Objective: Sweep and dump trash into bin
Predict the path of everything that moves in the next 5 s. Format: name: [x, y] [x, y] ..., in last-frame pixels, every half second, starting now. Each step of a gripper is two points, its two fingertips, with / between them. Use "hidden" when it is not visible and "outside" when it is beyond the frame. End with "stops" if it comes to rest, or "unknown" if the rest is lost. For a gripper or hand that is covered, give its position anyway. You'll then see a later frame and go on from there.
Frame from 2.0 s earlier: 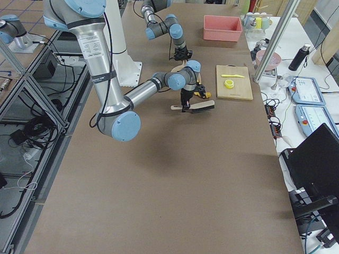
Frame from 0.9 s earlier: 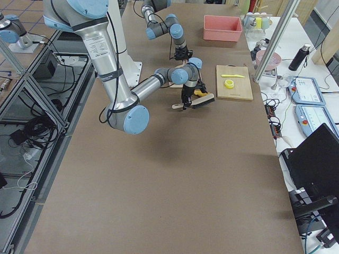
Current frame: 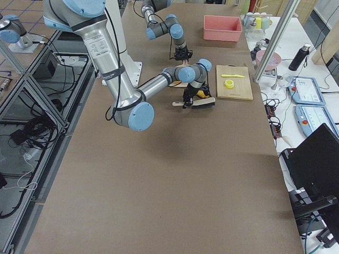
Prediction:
beige hand brush with black bristles: [197, 103] [194, 99] [192, 95] [190, 94] [188, 93] [189, 94] [190, 95] [192, 96] [191, 92] [190, 90] [189, 88]
beige dustpan: [185, 76] [185, 75] [185, 75] [186, 75] [187, 76] [188, 76] [189, 77] [190, 77] [190, 76] [192, 75] [193, 73]
yellow toy corn cob: hidden hidden [188, 77] [189, 78] [191, 78] [193, 79] [195, 79] [197, 79] [197, 79] [198, 78] [200, 77]
brown toy potato: [178, 83] [178, 80] [178, 78] [177, 78] [177, 78] [178, 78] [180, 78] [181, 77] [182, 77] [183, 77] [185, 77]
robot's right gripper: [183, 105]/[184, 108] [180, 101]/[181, 103] [178, 97]/[179, 100] [176, 94]/[177, 97] [173, 95]/[174, 97] [179, 99]/[180, 102] [181, 101]/[182, 103] [177, 98]/[178, 101] [176, 94]/[177, 96] [175, 92]/[176, 94] [174, 89]/[175, 91]

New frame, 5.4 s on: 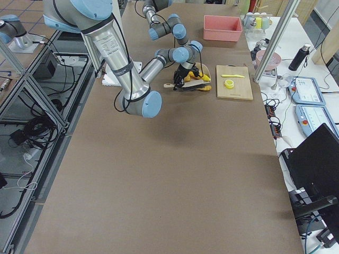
beige hand brush with black bristles: [188, 86] [190, 88] [192, 91] [194, 92] [195, 92] [195, 91] [195, 91] [194, 91] [194, 91] [192, 91] [191, 90]
robot's right gripper: [173, 88]/[174, 90] [173, 86]/[174, 89] [177, 90]/[178, 93] [180, 96]/[181, 98] [181, 95]/[183, 98] [180, 93]/[181, 96] [180, 93]/[181, 95] [180, 93]/[181, 95] [180, 94]/[181, 97] [179, 96]/[180, 98] [176, 92]/[177, 94]

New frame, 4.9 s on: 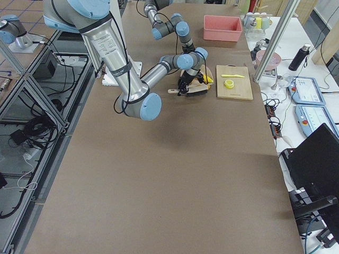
beige hand brush with black bristles: [191, 91] [189, 87] [188, 83] [187, 77] [186, 72] [186, 71] [189, 75] [192, 83] [196, 91] [195, 91] [192, 86]
robot's right gripper: [177, 93]/[178, 96] [174, 87]/[175, 90] [173, 84]/[174, 86] [172, 80]/[173, 82] [171, 75]/[172, 78] [171, 74]/[172, 77] [174, 78]/[175, 81] [183, 91]/[184, 94] [185, 95]/[186, 98] [180, 96]/[181, 98] [178, 89]/[179, 91]

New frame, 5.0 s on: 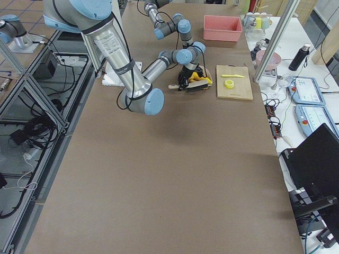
beige hand brush with black bristles: [192, 86] [191, 82] [191, 78] [190, 75] [193, 77] [195, 79] [196, 84] [197, 89] [198, 94] [196, 91] [194, 89]
robot's right gripper: [178, 88]/[179, 91] [176, 84]/[177, 87] [176, 81]/[177, 84] [176, 78]/[177, 81] [176, 74]/[177, 76] [179, 80]/[180, 82] [186, 96]/[186, 99] [185, 97]/[185, 100] [183, 96]/[184, 99] [182, 97]/[183, 99] [182, 94]/[183, 97]

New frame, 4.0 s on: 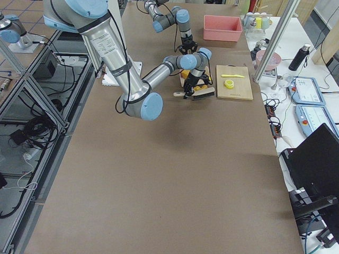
beige hand brush with black bristles: [198, 94] [196, 91] [194, 89] [192, 86] [191, 82] [190, 78] [192, 72] [197, 69] [204, 68] [210, 68] [215, 70]
beige dustpan: [195, 72] [194, 74] [192, 76] [191, 77] [191, 78] [192, 79] [191, 78] [192, 75] [193, 72] [200, 62] [216, 41]
yellow toy corn cob: [198, 75] [198, 76] [197, 76] [197, 77] [198, 75] [199, 73] [199, 74] [199, 72] [198, 68] [204, 58] [221, 39]
tan toy ginger root: [199, 89] [198, 87] [197, 85] [196, 84] [196, 83] [196, 82] [196, 82] [196, 80] [198, 77] [205, 68] [220, 47]
brown toy potato: [185, 74] [184, 76] [184, 77] [183, 79] [183, 80] [183, 81] [182, 81] [183, 79] [185, 76] [192, 66] [209, 45]
robot's left gripper: [192, 58]/[188, 59] [190, 63]/[186, 64] [189, 64]/[185, 65] [189, 64]/[185, 65] [190, 64]/[186, 65] [190, 63]/[186, 64] [189, 62]/[185, 64] [188, 63]/[184, 64] [188, 62]/[184, 63] [193, 53]/[189, 54] [207, 34]/[203, 35]
robot's right gripper: [183, 96]/[184, 99] [182, 97]/[183, 99] [182, 94]/[183, 96] [178, 90]/[179, 93] [177, 87]/[178, 89] [176, 82]/[177, 85] [177, 76]/[178, 79] [181, 74]/[182, 77] [187, 74]/[188, 77] [193, 73]/[193, 77] [198, 77]/[198, 80]

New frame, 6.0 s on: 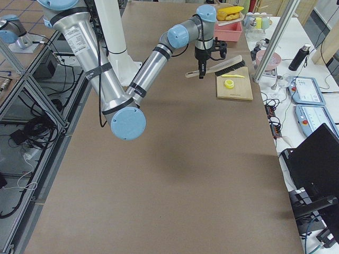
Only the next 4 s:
beige hand brush with black bristles: [219, 67] [218, 65] [216, 64] [215, 62] stops
beige dustpan: [226, 13] [224, 9] [222, 5] [221, 1] [226, 2] [224, 3] [222, 4] [221, 4] [220, 5]
yellow toy corn cob: [231, 10] [228, 7] [225, 3] [223, 1] [229, 1] [225, 2] [224, 9] [222, 16] hidden
tan toy ginger root: [232, 16] [230, 11] [228, 6] [226, 2] [232, 3] [230, 5] [231, 14] [232, 22] [232, 28]
brown toy potato: [221, 16] [219, 11] [218, 6] [217, 2] [222, 3] [219, 7] [220, 18] [221, 29] hidden
robot's left gripper: [217, 4]/[213, 6] outside outside outside outside outside outside outside outside

